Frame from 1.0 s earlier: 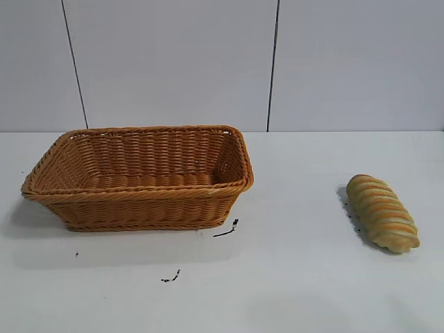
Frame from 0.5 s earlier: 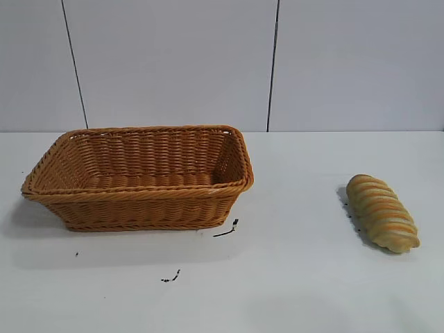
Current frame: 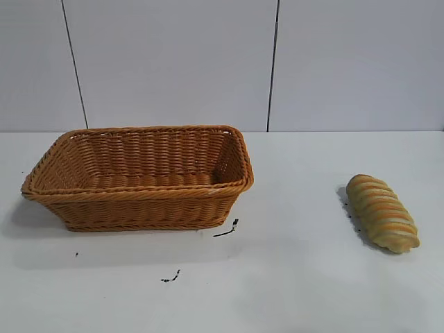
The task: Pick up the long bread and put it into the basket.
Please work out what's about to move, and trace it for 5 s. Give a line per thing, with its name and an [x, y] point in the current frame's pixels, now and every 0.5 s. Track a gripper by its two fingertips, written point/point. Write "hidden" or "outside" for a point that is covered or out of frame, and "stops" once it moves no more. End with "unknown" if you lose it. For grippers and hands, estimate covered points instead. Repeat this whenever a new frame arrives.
long ridged bread: [382, 213] [382, 213] [382, 213] [382, 213] [387, 212] [382, 211] [386, 153] [385, 95] [271, 65] [143, 103] [137, 143]
robot's right gripper: outside outside [368, 130]/[411, 131] [354, 194]/[393, 192] [351, 211]/[390, 209] [369, 210]/[378, 210] [382, 174]/[388, 174] [374, 91]/[380, 91] [254, 69]/[258, 68] [135, 113]/[137, 110] [128, 166]/[129, 162]

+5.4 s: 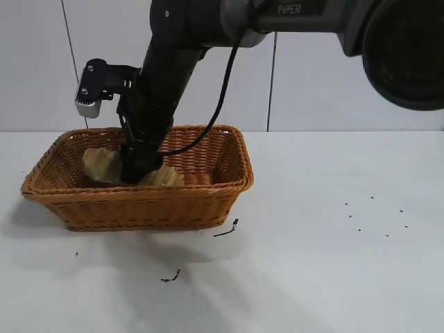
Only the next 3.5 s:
long ridged bread: [133, 172] [134, 187] stops
robot's right gripper: [129, 176]/[133, 149] [130, 120]/[142, 96] [177, 74]/[209, 74] [295, 72]/[325, 74] [343, 70]/[376, 72] [377, 1]/[415, 7] outside outside

